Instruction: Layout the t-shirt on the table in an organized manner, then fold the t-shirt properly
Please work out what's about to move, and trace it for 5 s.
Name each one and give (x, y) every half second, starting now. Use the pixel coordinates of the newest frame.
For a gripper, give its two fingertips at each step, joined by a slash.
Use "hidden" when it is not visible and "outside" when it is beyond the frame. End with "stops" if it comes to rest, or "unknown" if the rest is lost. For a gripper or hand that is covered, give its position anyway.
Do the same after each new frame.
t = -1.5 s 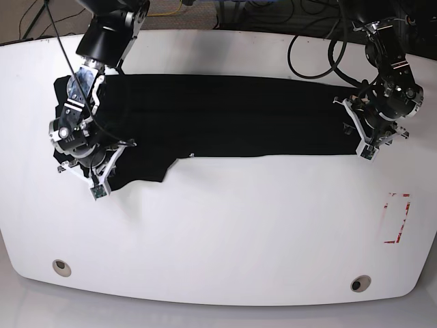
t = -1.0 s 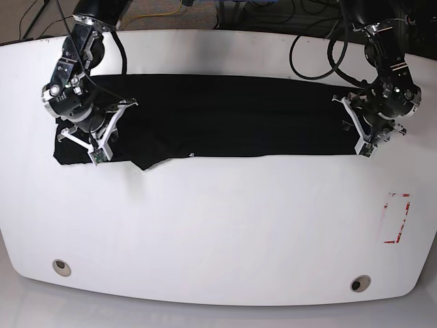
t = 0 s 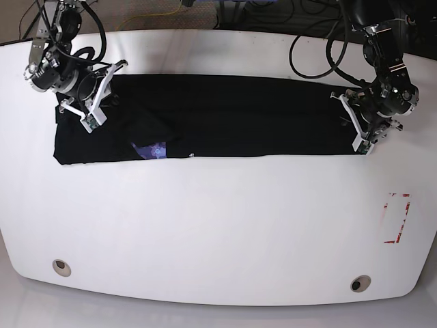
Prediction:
black t-shirt: (210, 118) (210, 118) (210, 118) (210, 118) (210, 118) (211, 118) (212, 118) (215, 122) stops
robot's left gripper: (356, 133)/(341, 127) (356, 133)/(341, 127) (356, 133)/(341, 127) (356, 133)/(341, 126) (357, 133)/(342, 126) (384, 140)/(368, 137) (405, 126)/(390, 128) (399, 123)/(381, 128) (373, 128)/(357, 132) (351, 133)/(343, 134) (351, 132)/(350, 132)
robot's right gripper: (121, 104)/(119, 106) (127, 93)/(105, 107) (142, 93)/(122, 107) (171, 75)/(153, 91) (142, 101)/(122, 115) (129, 114)/(121, 118) (138, 111)/(129, 114) (139, 117)/(136, 119) stops

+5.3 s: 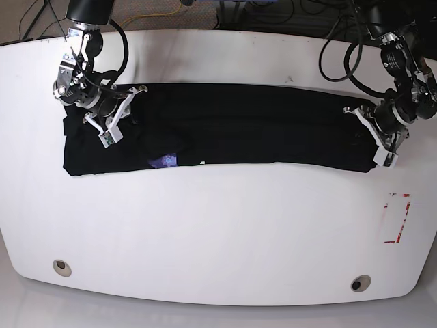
black t-shirt: (216, 127) (193, 127) (185, 127) (178, 127) (176, 127) (176, 127) (177, 126) (178, 128) (179, 128) (177, 127) (175, 126)
robot's left gripper: (351, 149)/(348, 148) (300, 152)/(298, 151) (256, 153)/(254, 151) (248, 151)/(246, 150) (243, 158)/(235, 154) (229, 151)/(213, 139) (252, 164)/(236, 152) (243, 188)/(227, 173) (241, 185)/(226, 169) (228, 170)/(212, 156) (213, 155)/(196, 135)

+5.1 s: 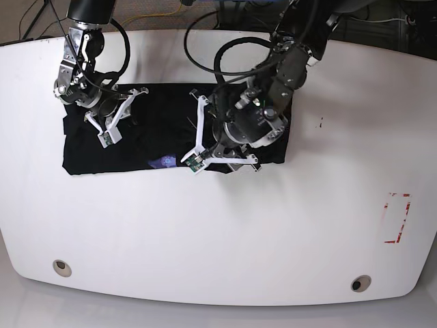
robot's left gripper: (214, 155)/(197, 136) (215, 156)/(201, 135) (230, 159)/(216, 137) (228, 161)/(208, 133) (206, 150)/(185, 113) (239, 163)/(212, 139) (255, 167)/(228, 144) (292, 177)/(262, 157) (256, 181)/(229, 157) (222, 173)/(196, 152) (203, 152)/(181, 129)

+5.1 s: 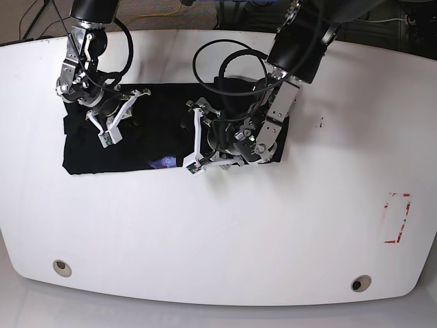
robot's left gripper: (201, 148)/(183, 128) (196, 143)/(191, 137) (198, 154)/(196, 152) (204, 163)/(194, 152) (208, 154)/(193, 137) (205, 147)/(197, 138) (199, 148)/(197, 146) (198, 155)/(197, 154) (207, 180)/(205, 179) (202, 177)/(201, 176) (209, 179)/(190, 164)

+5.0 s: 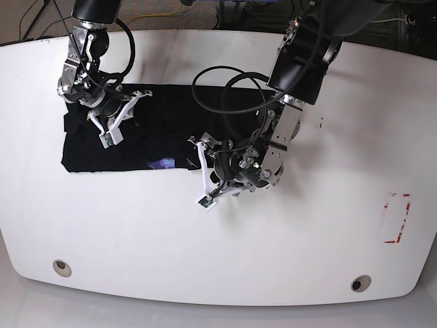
robot's left gripper: (209, 179)/(190, 164) (208, 199)/(187, 183) (267, 174)/(257, 168) (270, 138)/(266, 135) (269, 139)/(265, 137) (270, 140)/(266, 137) stops
robot's right gripper: (148, 121)/(145, 122) (148, 121)/(145, 122) (148, 121)/(145, 122) (148, 121)/(145, 122) (148, 122)/(145, 123) (157, 125)/(137, 133) (99, 161)/(67, 161) (66, 154)/(46, 142) (77, 145)/(60, 132) (97, 150)/(81, 138) (102, 141)/(100, 139)

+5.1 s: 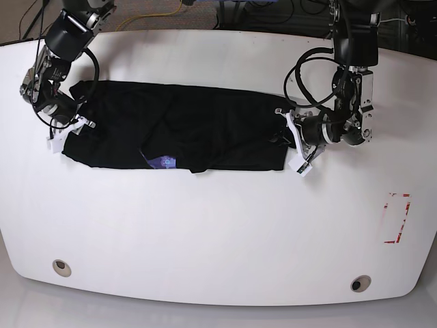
black t-shirt: (175, 128) (169, 125) (172, 131) (191, 135) (194, 134) (198, 133) (207, 135) (215, 136) (221, 136) stops
robot's left gripper: (272, 140)/(269, 138) (265, 140)/(261, 137) (251, 140)/(247, 137) (238, 141)/(234, 138) (235, 140)/(231, 136) (234, 140)/(230, 136) (240, 144)/(226, 131) (274, 156)/(256, 147) (288, 174)/(272, 165) (420, 192)/(404, 188) (405, 178)/(388, 171)
robot's right gripper: (101, 140)/(99, 139) (86, 141)/(84, 141) (111, 155)/(108, 157) (176, 156)/(174, 158) (209, 157)/(207, 159) (216, 149)/(197, 162) (226, 148)/(199, 169) (215, 148)/(187, 171) (216, 143)/(189, 166) (252, 122)/(228, 148) (251, 142)/(226, 167)

